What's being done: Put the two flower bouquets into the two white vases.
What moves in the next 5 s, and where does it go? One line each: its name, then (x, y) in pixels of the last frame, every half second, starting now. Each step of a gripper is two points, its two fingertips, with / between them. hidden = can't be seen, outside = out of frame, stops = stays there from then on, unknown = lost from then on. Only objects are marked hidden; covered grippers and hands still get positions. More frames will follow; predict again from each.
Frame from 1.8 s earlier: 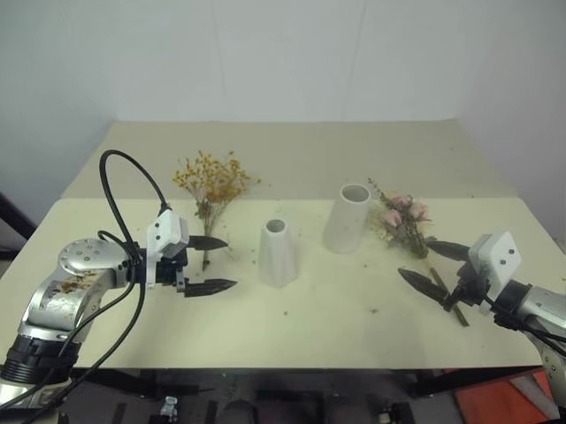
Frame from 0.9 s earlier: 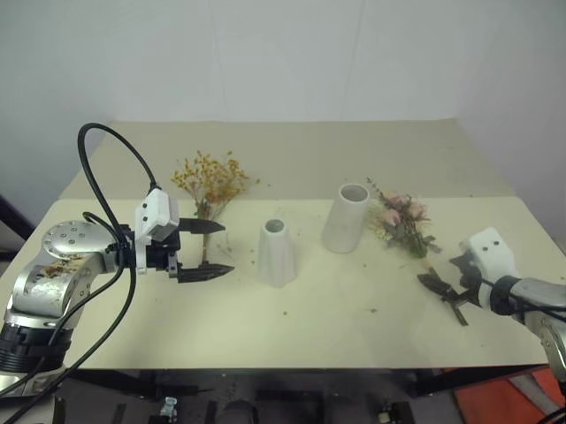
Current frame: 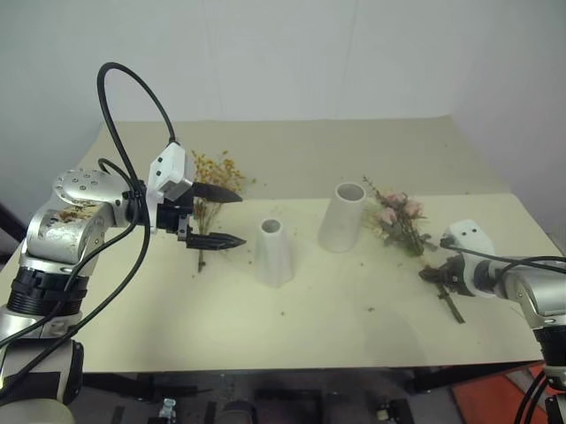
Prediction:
pink rose bouquet: (406, 230) (409, 220) (473, 62) (438, 57) (404, 52) (370, 68) (360, 115) (359, 120) (360, 119) (364, 118) (366, 118)
yellow flower bouquet: (207, 194) (207, 194) (207, 194) (207, 194) (207, 194) (207, 194) (207, 194) (207, 194) (208, 193) (210, 192) (213, 181)
left gripper: (243, 200)/(247, 241) (240, 207)/(245, 246) (234, 208)/(241, 247) (234, 208)/(241, 248) (233, 209)/(241, 249) (232, 210)/(240, 250) (230, 210)/(239, 251) (210, 202)/(229, 234) (196, 210)/(215, 228) (200, 224)/(212, 234) (209, 222)/(215, 227)
right gripper: (428, 269)/(418, 274) (432, 258)/(426, 262) (448, 140)/(441, 143) (418, 137)/(410, 140) (388, 134)/(379, 136) (364, 136)/(350, 138) (377, 160)/(346, 168) (383, 186)/(353, 207) (377, 199)/(352, 228) (372, 201)/(348, 232) (371, 204)/(348, 233)

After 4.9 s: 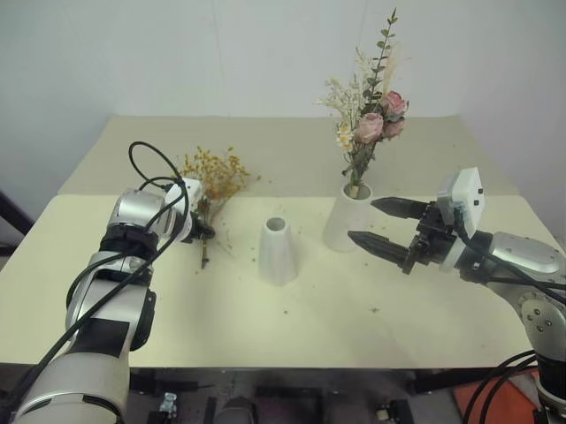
yellow flower bouquet: (210, 192) (223, 139) (241, 81) (267, 30) (284, 45) (291, 57) (310, 76) (310, 76) (312, 84) (316, 98) (314, 108)
left gripper: (209, 230)/(215, 234) (210, 193)/(214, 197) (226, 154)/(230, 157) (260, 122)/(265, 126) (276, 140)/(281, 144) (282, 153)/(287, 156) (292, 169)/(296, 173) (294, 169)/(299, 173) (297, 174)/(302, 179) (296, 185)/(302, 189) (293, 191)/(298, 195)
right gripper: (371, 203)/(348, 232) (373, 207)/(351, 236) (380, 211)/(358, 240) (389, 213)/(367, 243) (391, 215)/(369, 245) (395, 215)/(372, 244) (394, 215)/(371, 245) (394, 216)/(371, 246) stops

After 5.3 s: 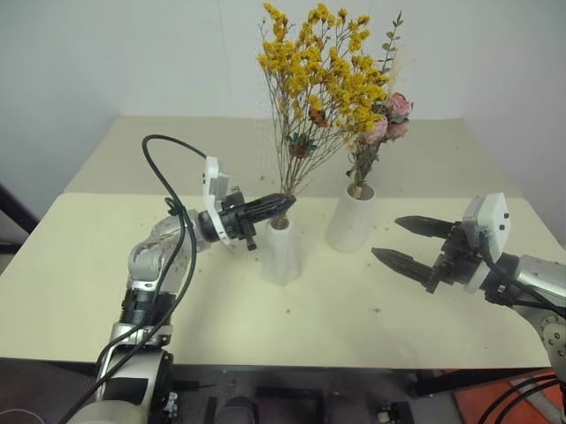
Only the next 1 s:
yellow flower bouquet: (312, 115) (300, 159) (301, 180)
left gripper: (291, 195)/(296, 200) (275, 198)/(290, 225) (236, 204)/(249, 235)

